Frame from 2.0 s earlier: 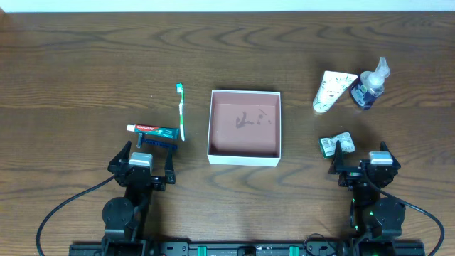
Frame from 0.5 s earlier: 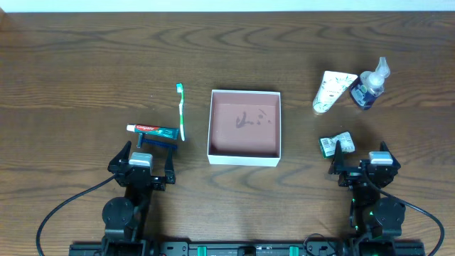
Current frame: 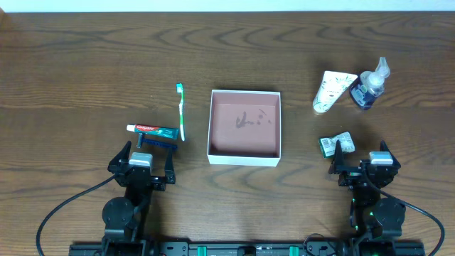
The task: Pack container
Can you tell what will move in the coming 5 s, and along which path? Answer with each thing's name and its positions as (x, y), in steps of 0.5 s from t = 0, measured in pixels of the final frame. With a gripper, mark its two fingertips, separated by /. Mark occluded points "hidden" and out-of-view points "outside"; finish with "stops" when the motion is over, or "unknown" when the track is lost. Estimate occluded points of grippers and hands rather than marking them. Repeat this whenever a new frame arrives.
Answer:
right gripper: (338, 141)/(383, 141) (336, 141)/(381, 141) (332, 142)/(375, 142) (328, 143)/(369, 143) (326, 136)/(368, 137) (330, 114)/(371, 122) (339, 96)/(379, 103) (347, 72)/(388, 80) (341, 59)/(379, 78) (337, 55)/(372, 80) (327, 62)/(358, 84)

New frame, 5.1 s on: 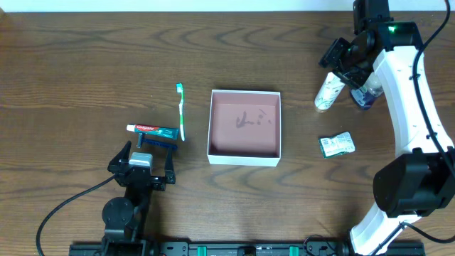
white lotion tube: (332, 89) (332, 88) (333, 89) (334, 89) (334, 85) (336, 62) (271, 65) (253, 77) (235, 88) (224, 95) (222, 93)
right gripper: (326, 64)/(355, 85) (333, 70)/(348, 80) (336, 72)/(346, 79) (336, 74)/(346, 80) (335, 73)/(344, 80) (338, 57)/(343, 68) (275, 60)/(279, 74) (254, 74)/(260, 83) (232, 88)/(241, 91) (218, 96)/(230, 96) (216, 96)/(228, 96)

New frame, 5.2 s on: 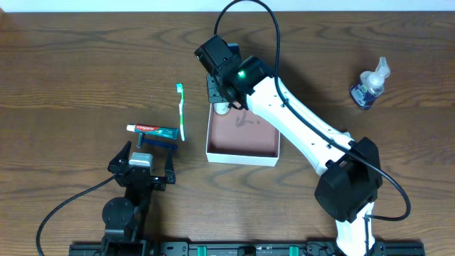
green and white soap packet: hidden hidden (337, 144) (337, 144) (337, 144) (337, 144) (337, 144) (335, 144) (334, 144) (331, 133) (322, 111)
right gripper: (215, 95)/(227, 95) (210, 87)/(232, 87) (235, 73)/(264, 80) (322, 90)/(357, 112) (325, 115)/(356, 140) (318, 132)/(344, 158) (324, 132)/(349, 157) (326, 133)/(347, 152) (326, 135)/(344, 150) (324, 124)/(342, 138) (316, 103)/(333, 116)

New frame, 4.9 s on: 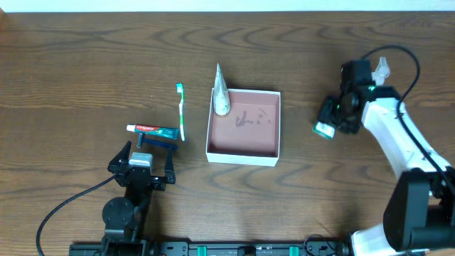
green and white soap packet: (328, 122) (285, 109) (247, 121) (230, 126) (223, 129) (225, 133) stops
right gripper: (321, 114)/(339, 126) (278, 104)/(295, 112) (238, 118)/(257, 121) (221, 125)/(239, 127) (213, 128)/(232, 131) (217, 127)/(240, 137) (289, 107)/(316, 124) (363, 81)/(391, 96) (378, 72)/(404, 84) (371, 73)/(391, 83) (370, 73)/(384, 81)

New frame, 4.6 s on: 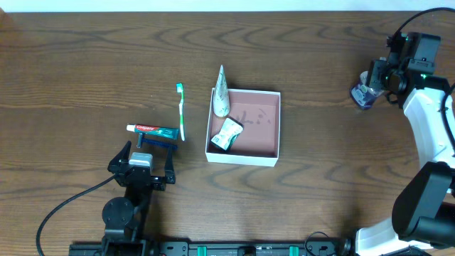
blue soap pump bottle: (370, 86) (370, 86) (369, 87) (362, 74) (329, 77) (283, 87) (262, 99) (253, 104) (250, 106) (248, 106) (246, 106)
right gripper: (370, 74)/(388, 82) (370, 73)/(382, 80) (370, 74)/(380, 80) (371, 65)/(378, 74) (338, 68)/(344, 78) (289, 78)/(296, 87) (264, 86)/(272, 94) (252, 91)/(262, 98) (248, 94)/(258, 99) (245, 95)/(255, 99) (240, 94)/(254, 99)

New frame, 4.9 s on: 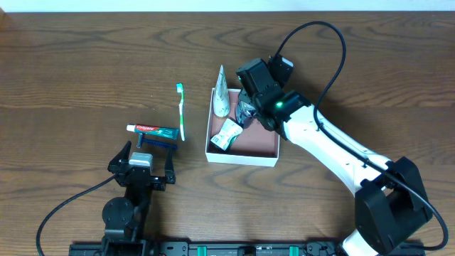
left gripper: (129, 141)/(171, 146) (129, 141)/(171, 146) (129, 141)/(170, 146) (129, 141)/(170, 146) (129, 141)/(170, 146) (121, 137)/(168, 145) (122, 124)/(171, 128) (129, 128)/(173, 119) (138, 139)/(174, 115) (145, 144)/(175, 112) (151, 138)/(170, 116)
right gripper: (242, 95)/(253, 99) (232, 90)/(256, 98) (270, 83)/(299, 86) (340, 73)/(368, 66) (411, 64)/(437, 46) (407, 71)/(434, 51) stops

